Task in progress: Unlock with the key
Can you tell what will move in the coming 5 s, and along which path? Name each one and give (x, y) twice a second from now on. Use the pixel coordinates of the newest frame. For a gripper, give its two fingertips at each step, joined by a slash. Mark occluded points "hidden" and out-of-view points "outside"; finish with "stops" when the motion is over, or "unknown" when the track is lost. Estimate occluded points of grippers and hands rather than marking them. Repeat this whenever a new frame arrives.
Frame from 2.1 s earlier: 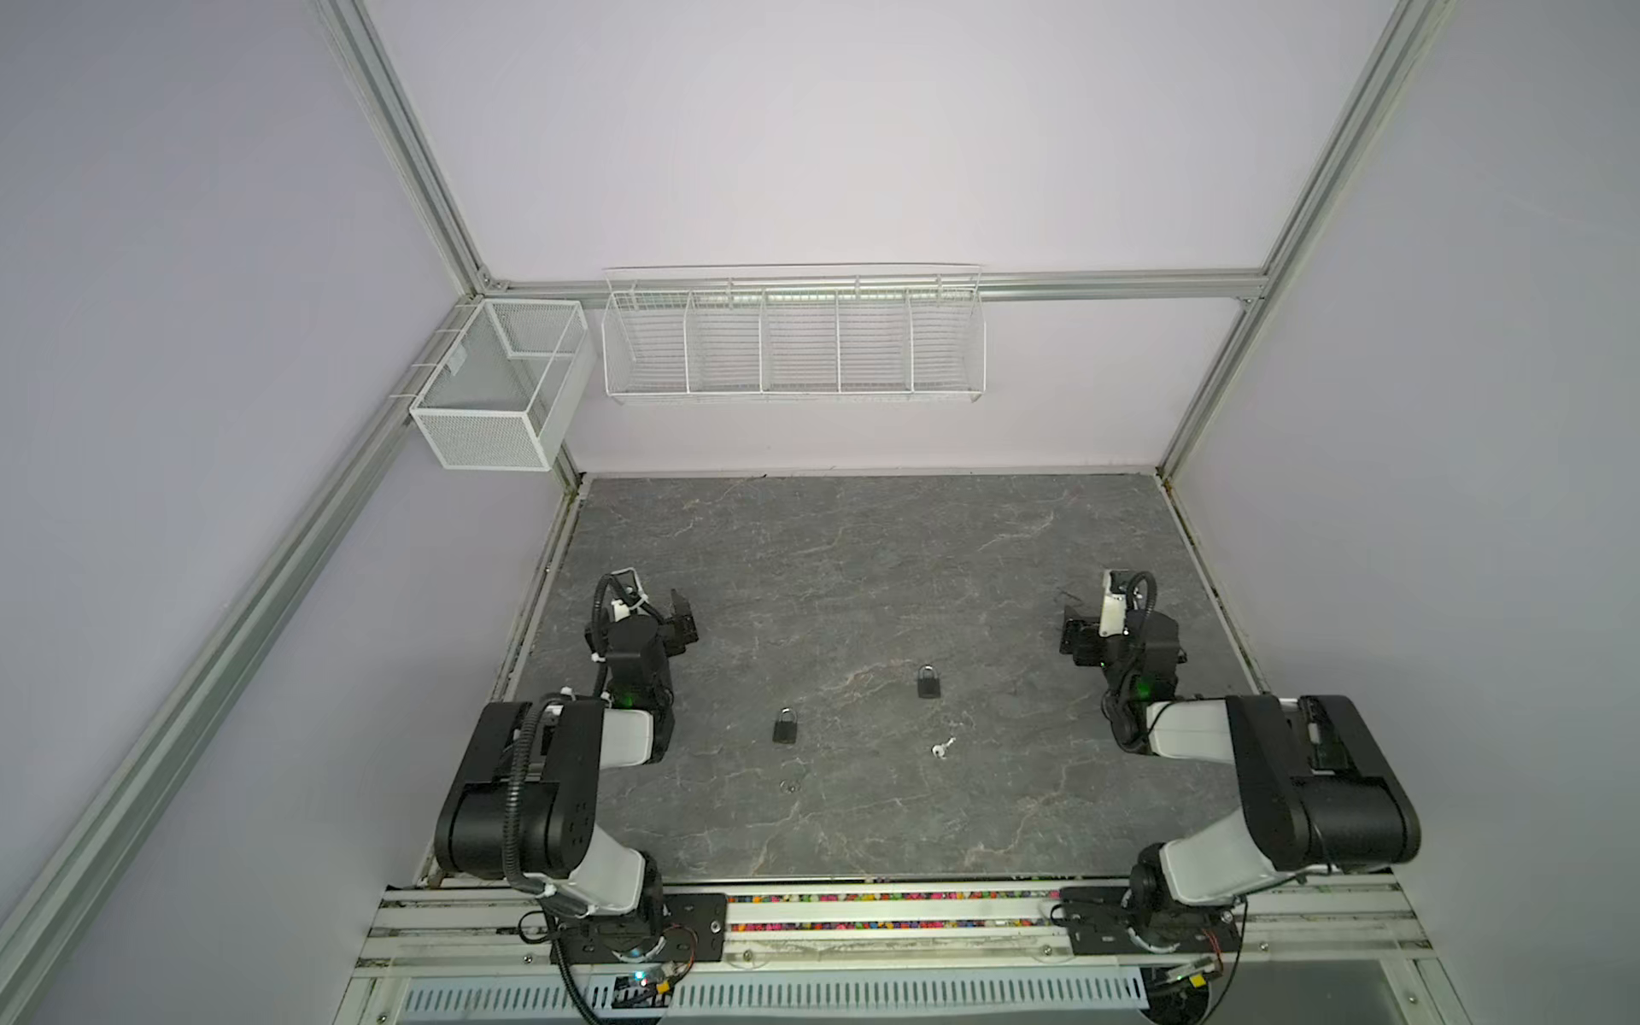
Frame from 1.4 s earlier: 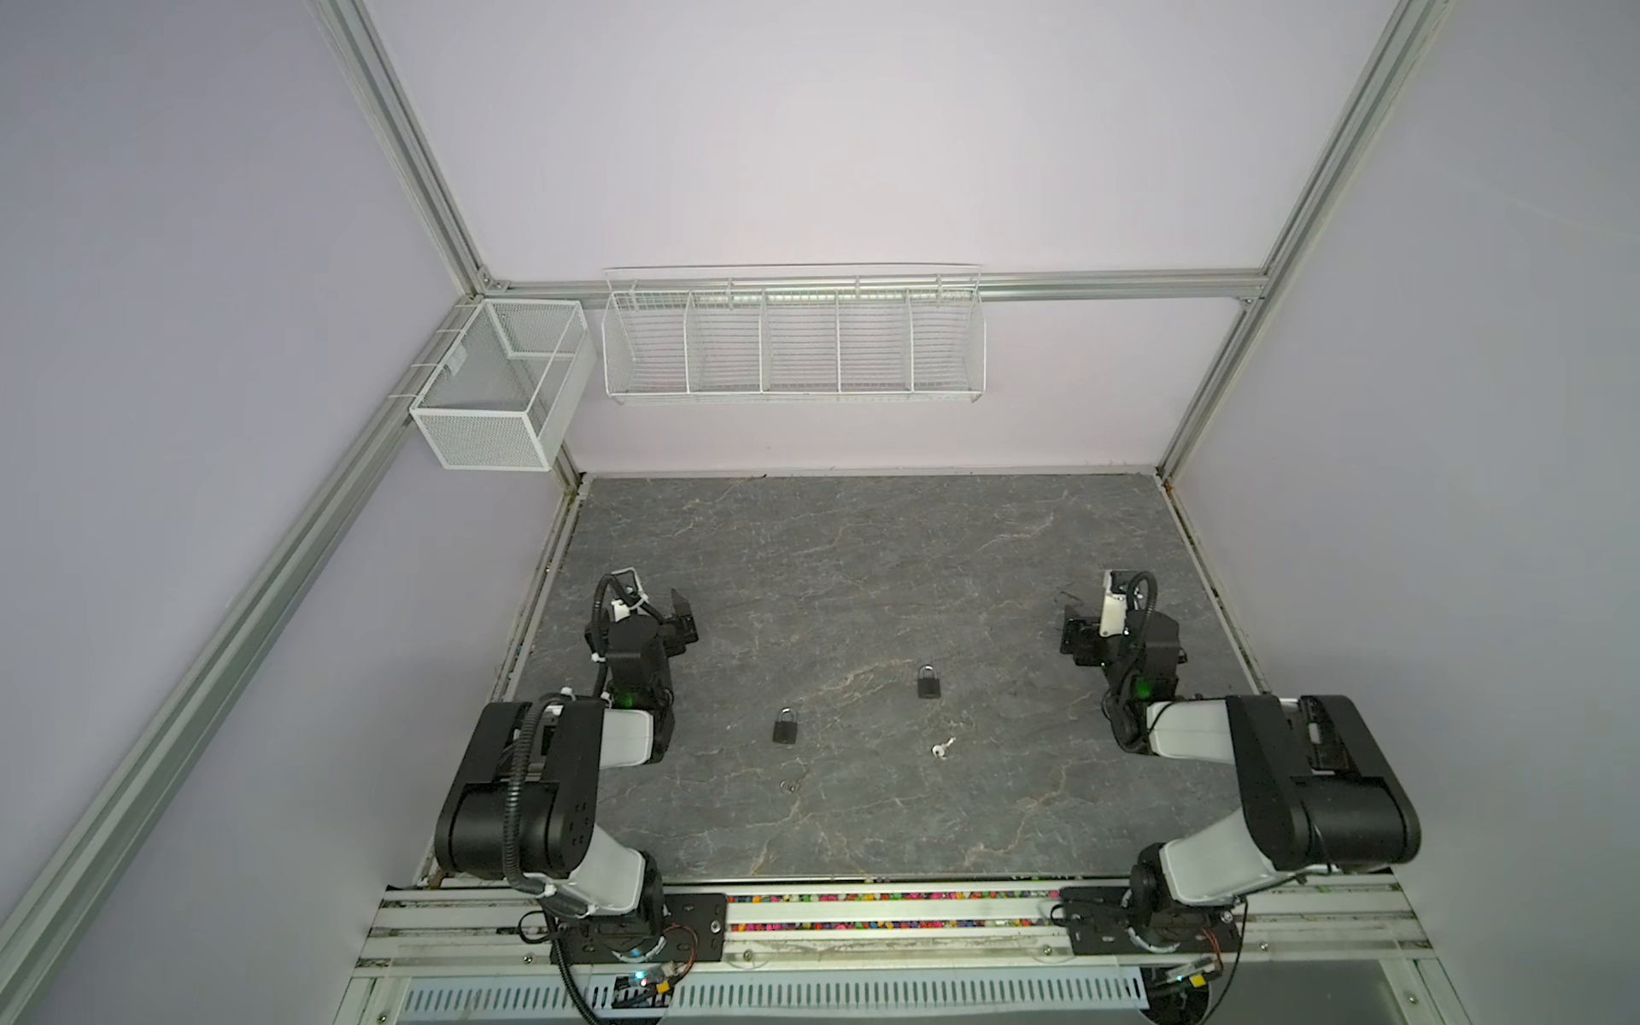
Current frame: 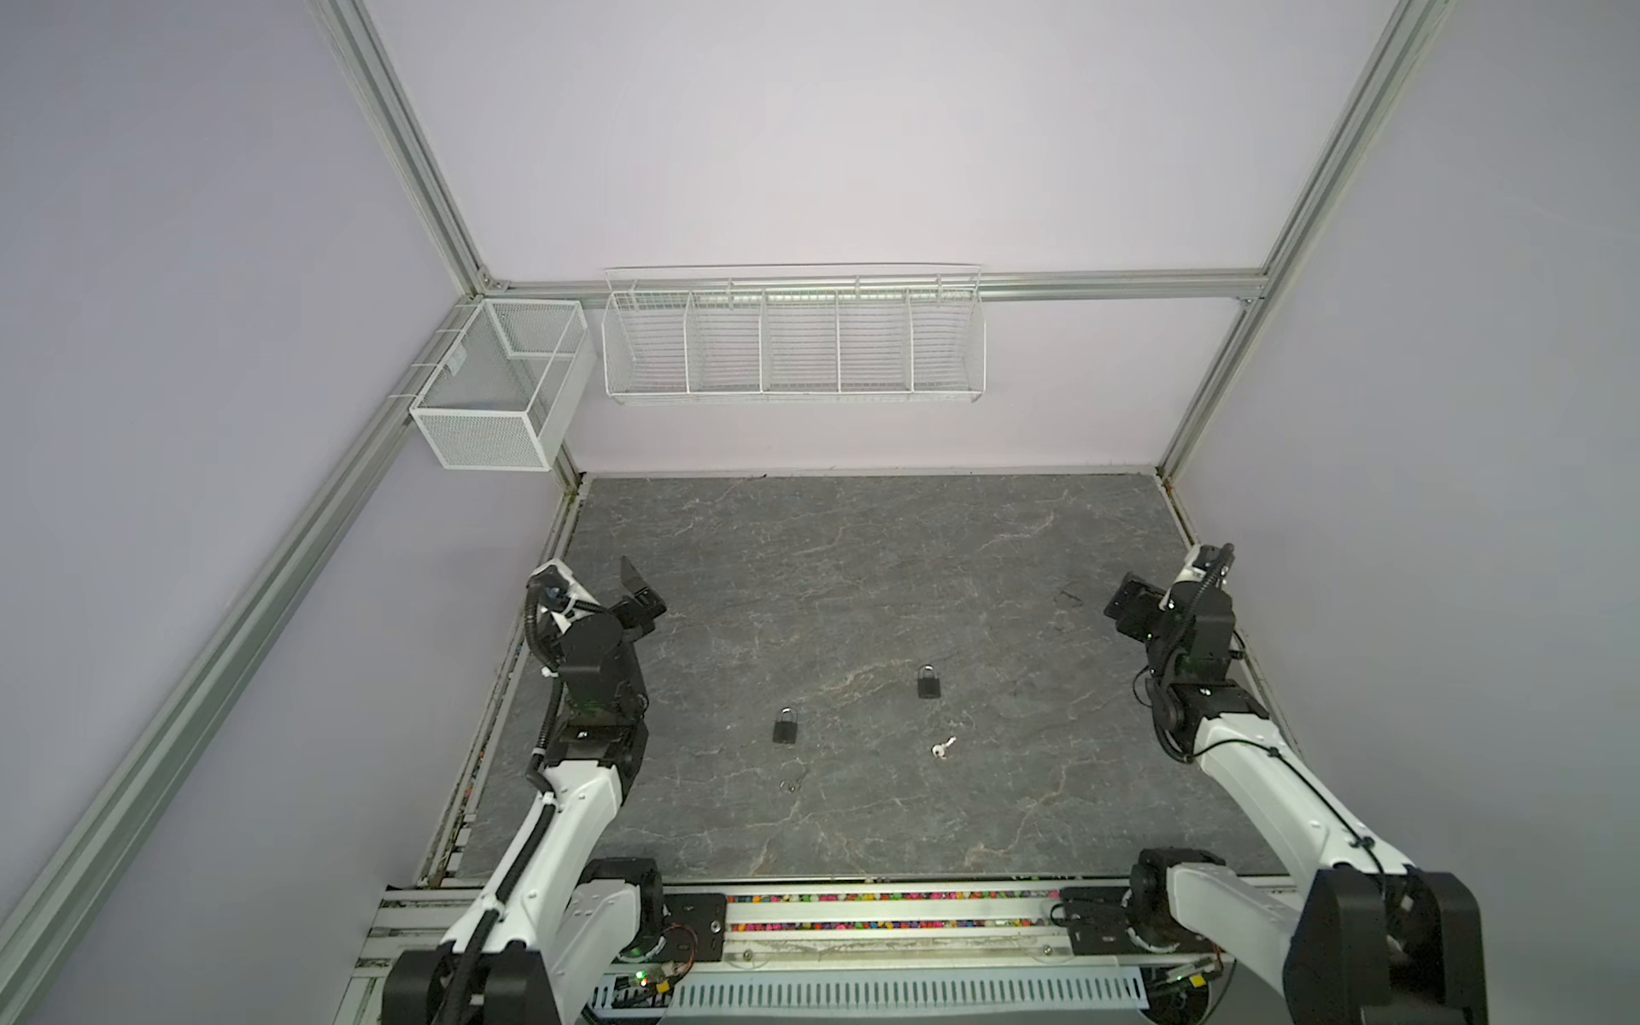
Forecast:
robot's left gripper: (560, 602)/(625, 564) (586, 641)/(641, 597) (679, 641)/(734, 617) (754, 674)/(812, 662) (773, 687)/(831, 675) (760, 693)/(818, 677) (757, 700)/(816, 685) (781, 701)/(839, 689) stops
robot's right gripper: (1127, 576)/(1185, 602) (1091, 605)/(1144, 631) (1026, 643)/(1079, 657) (953, 714)/(1006, 717) (917, 742)/(970, 745) (887, 740)/(940, 741) (884, 733)/(943, 727) (942, 742)/(974, 737) (935, 751)/(955, 747) (929, 750)/(942, 747) (931, 752)/(935, 751)

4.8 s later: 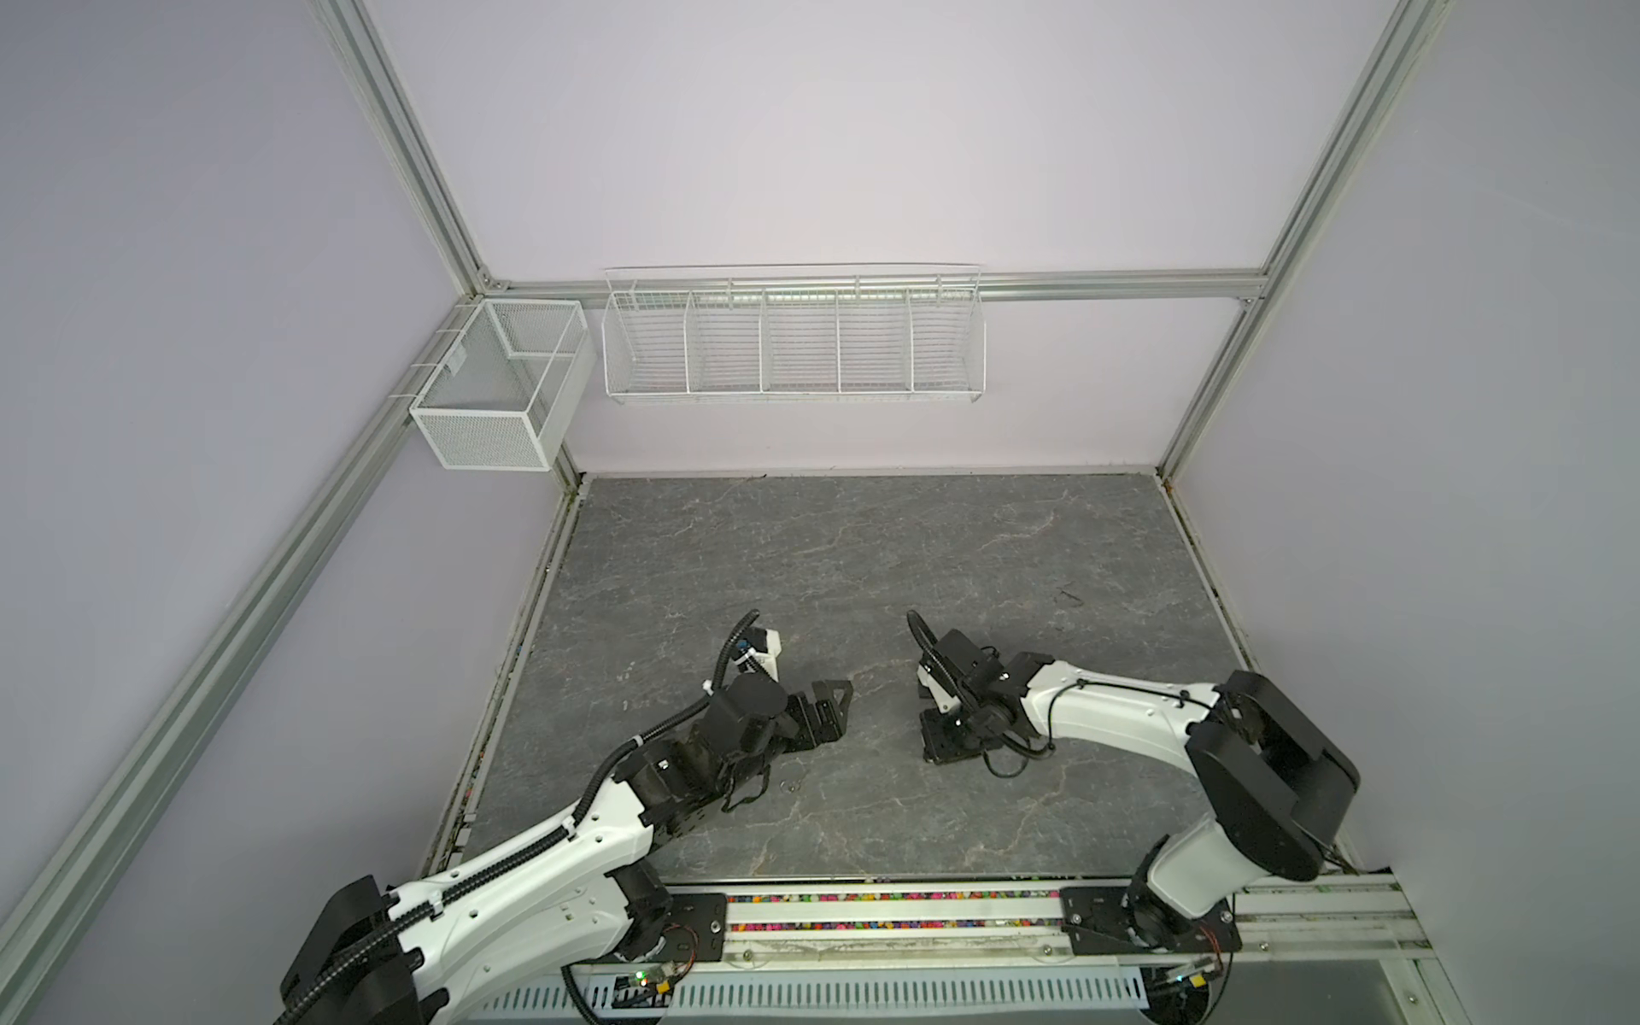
robot's left gripper: (790, 699)/(848, 688) (787, 698)/(845, 686) (787, 698)/(844, 684) (786, 699)/(843, 685) (779, 701)/(836, 686) (772, 703)/(828, 687) (772, 704)/(828, 689) (778, 708)/(835, 692) (783, 704)/(837, 684) (811, 689)/(851, 669) (886, 663)/(918, 659)
robot's right gripper: (929, 751)/(937, 750) (930, 752)/(933, 751) (923, 743)/(926, 742) (921, 750)/(937, 746) (917, 757)/(933, 754) (919, 758)/(934, 754) (929, 758)/(941, 755) (938, 761)/(946, 759) (937, 754)/(939, 754) (937, 724)/(940, 724) (946, 686)/(948, 687)

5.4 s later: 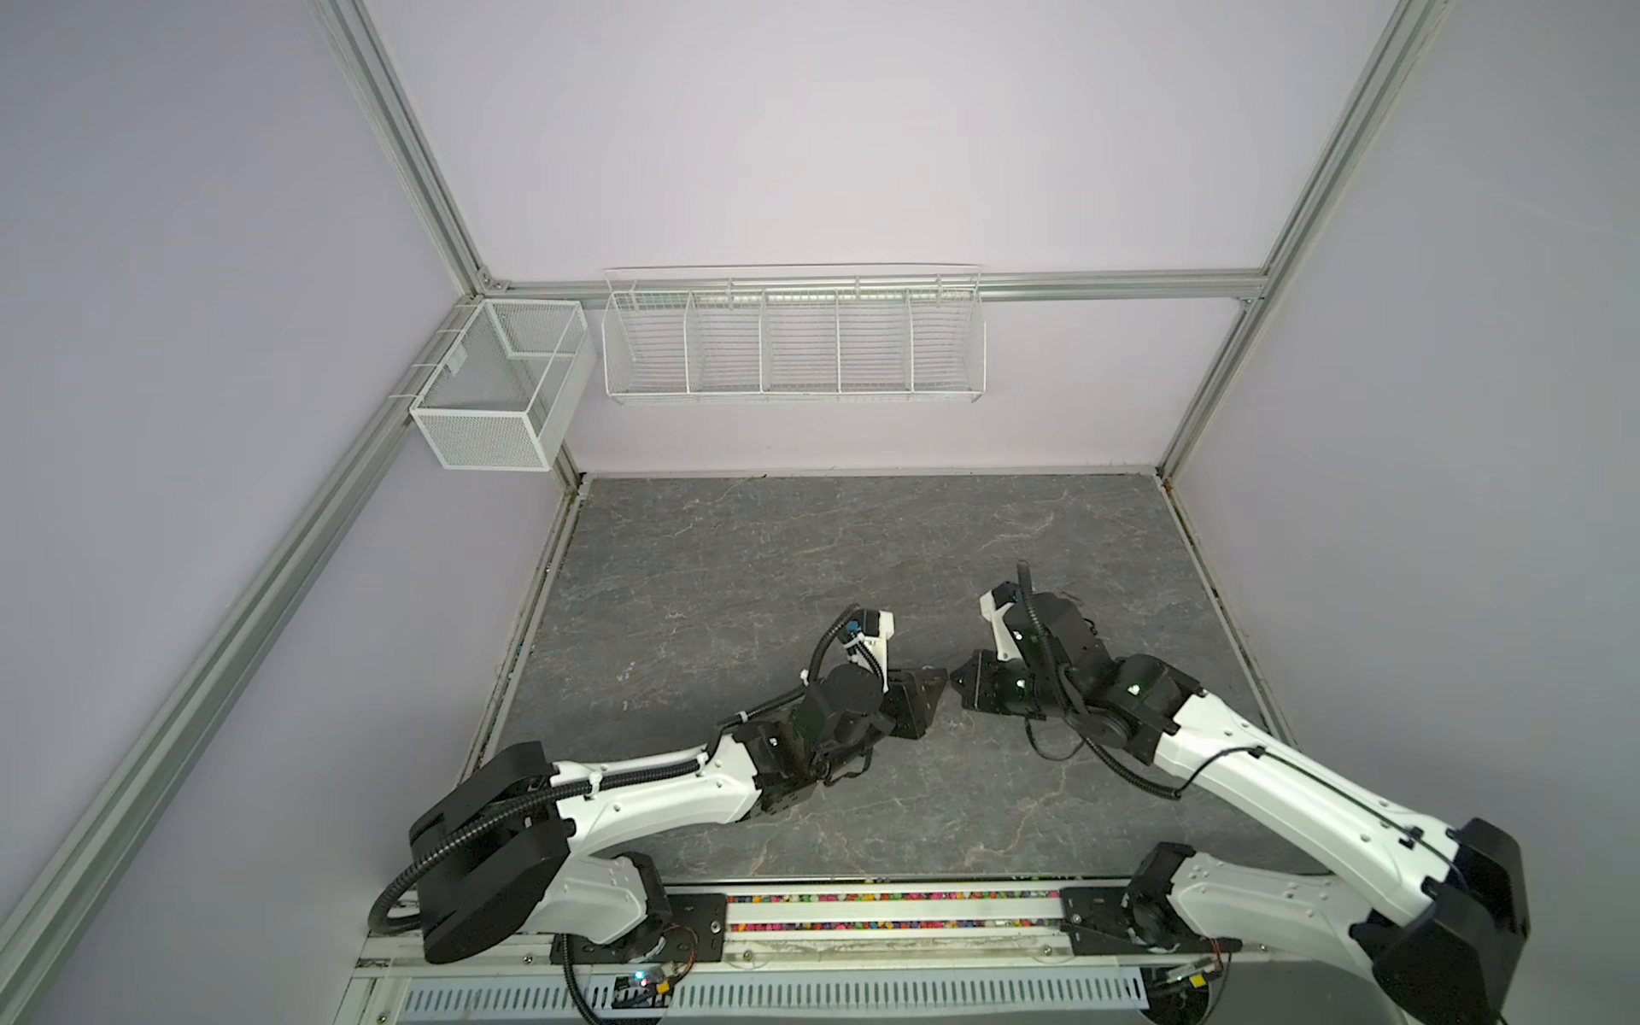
small silver key: (951, 684) (949, 680) (942, 679) (930, 660) (928, 649) (930, 649) (933, 650) stops
robot's left gripper: (923, 673)/(945, 675) (938, 666)/(944, 666) (939, 665)/(942, 665) (913, 638)/(915, 638) (924, 626)/(926, 628) (937, 629)/(939, 631) (948, 629)/(950, 631) stops
robot's right gripper: (951, 679)/(953, 679) (953, 676)/(955, 677) (949, 675)/(963, 678) (959, 661)/(984, 662) (962, 657)/(974, 650) (953, 659)/(961, 647) (942, 659)/(945, 650) stops

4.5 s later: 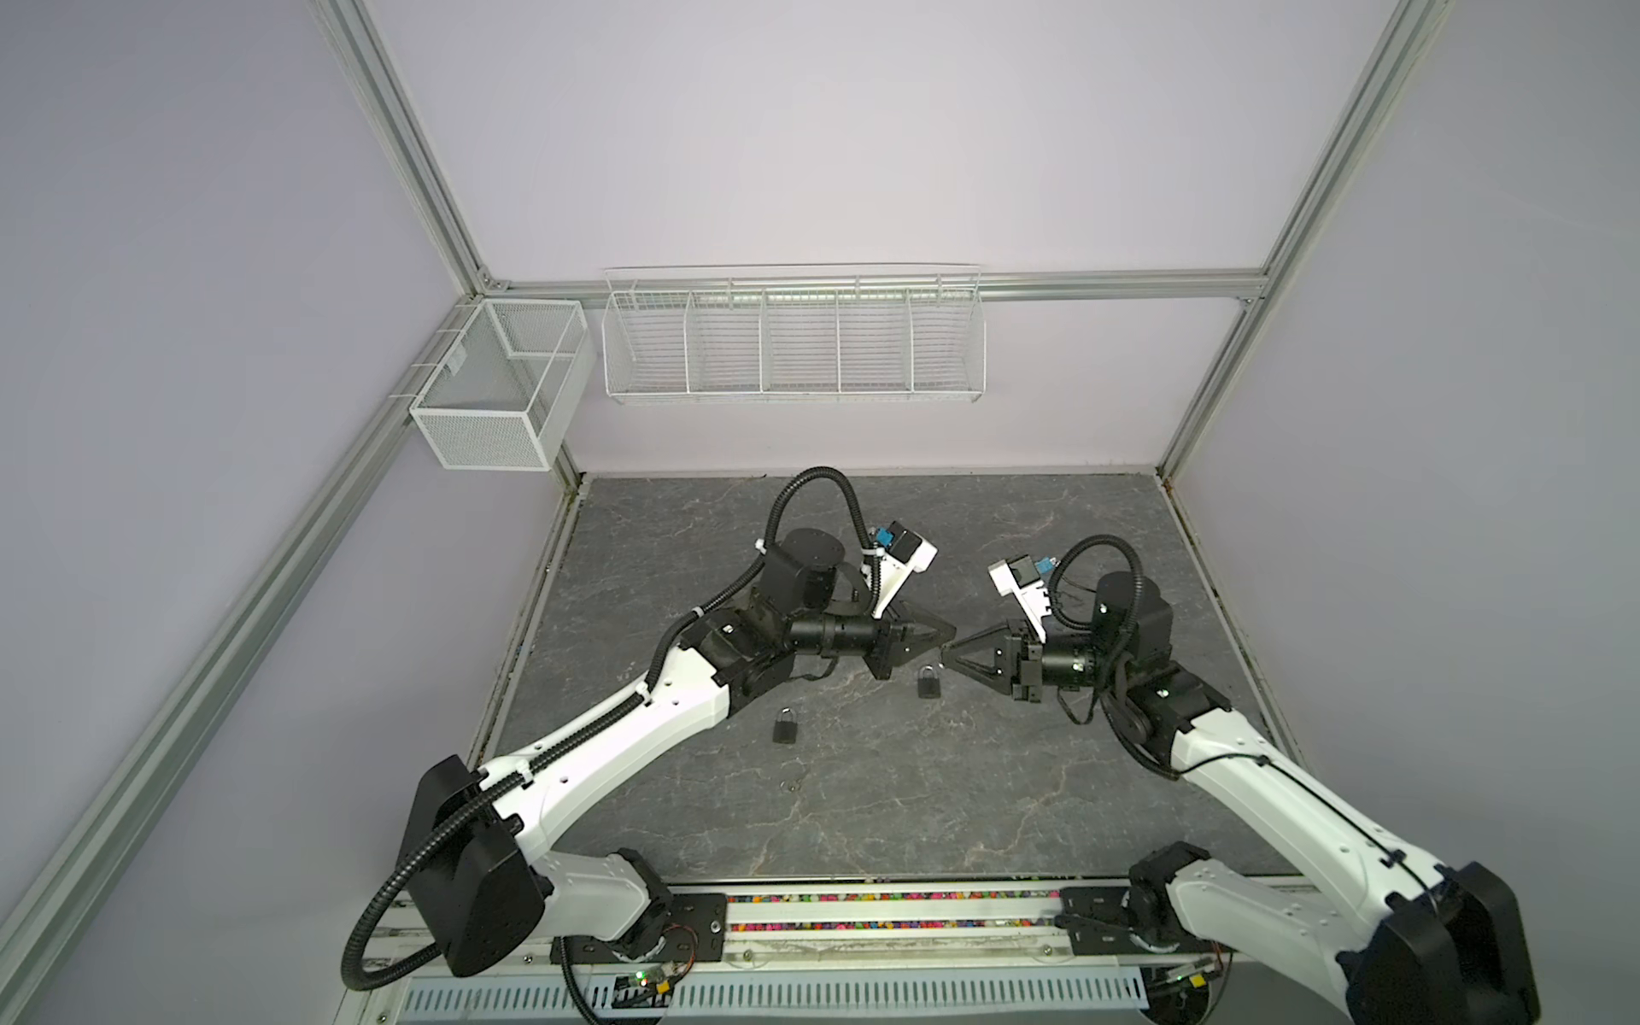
small silver key: (935, 656) (938, 661) (962, 658) (1012, 659) (1035, 670) stops
robot's left gripper: (952, 632)/(953, 634) (952, 630)/(953, 632) (912, 577)/(953, 596) (915, 636)/(964, 644) (914, 667)/(955, 673) (916, 682)/(954, 687) (914, 685)/(950, 690) stops
robot's right gripper: (941, 658)/(941, 655) (944, 658)/(944, 657) (964, 660)/(965, 659) (1025, 676)/(1027, 677) (1041, 683)/(1042, 684) stops

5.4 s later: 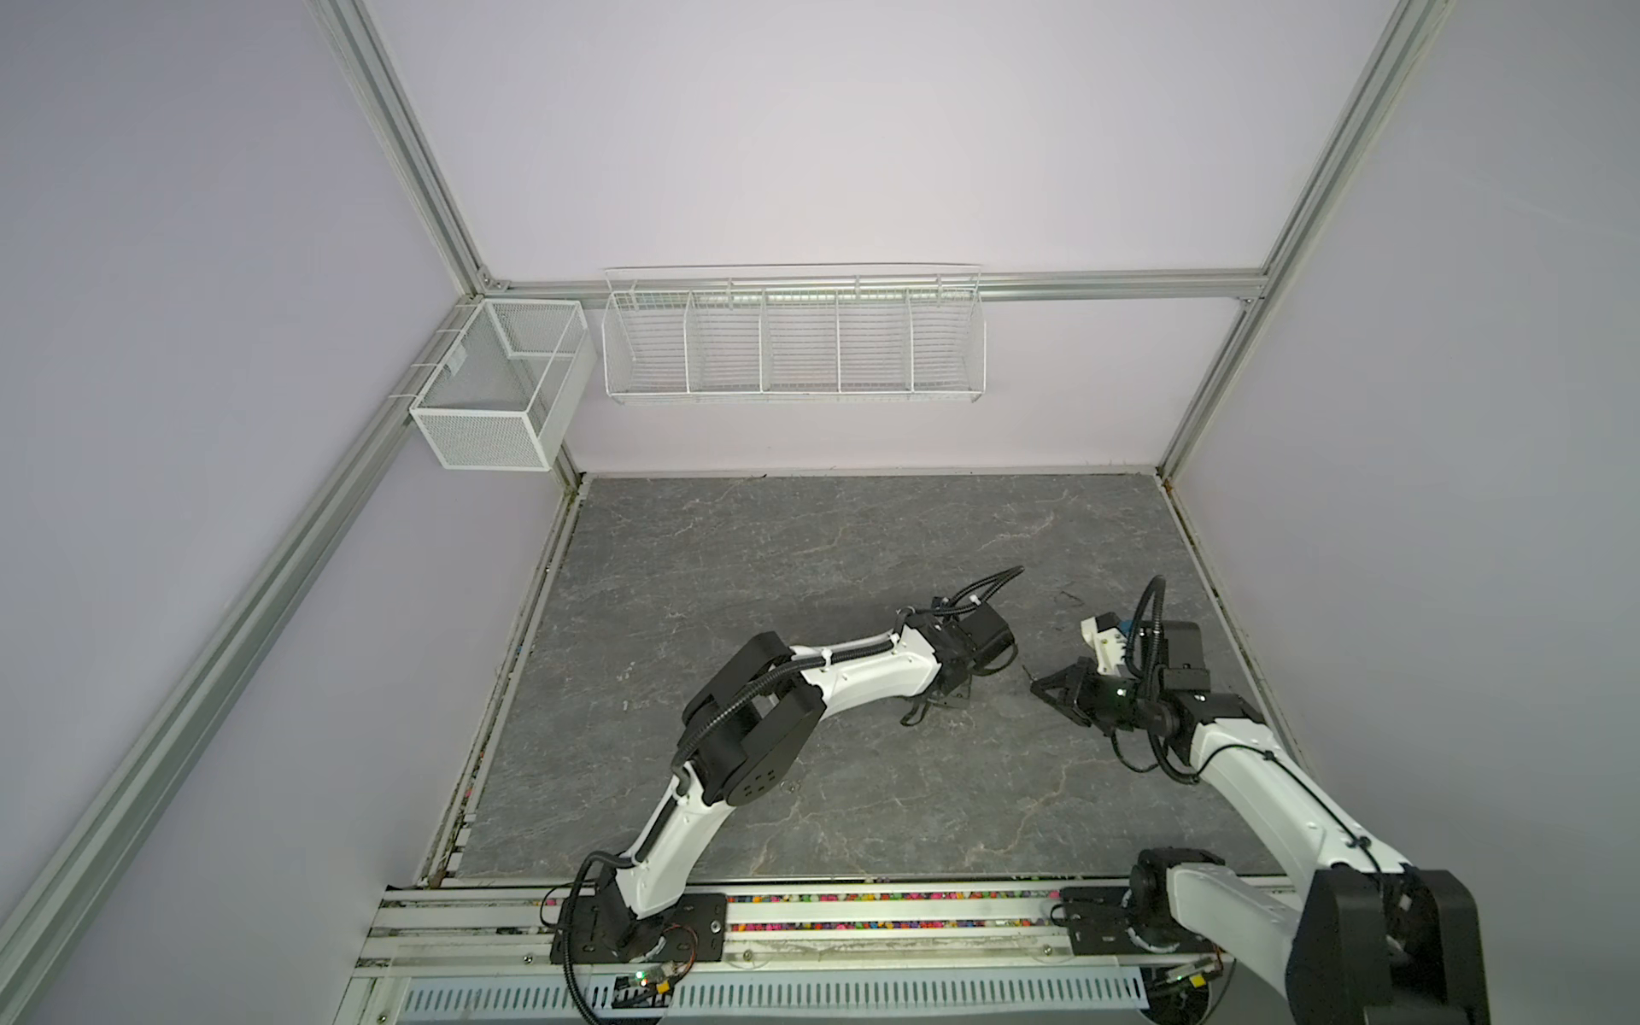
small silver key: (1028, 676) (1021, 677) (991, 676) (944, 665) (913, 656) (896, 648) stops
robot's left gripper: (920, 685)/(939, 689) (907, 668)/(926, 670) (905, 614)/(925, 608) (897, 622)/(916, 613) (882, 614)/(902, 605) (879, 617)/(899, 608) (882, 619)/(902, 611) (881, 617)/(901, 611) (879, 617)/(899, 610) (877, 611)/(896, 604) (872, 606)/(891, 598)
robot's right gripper: (1032, 688)/(1034, 689) (1031, 689)/(1033, 690) (994, 692)/(995, 692) (941, 679)/(942, 679) (909, 649)/(910, 650) (898, 652)/(899, 653) stops

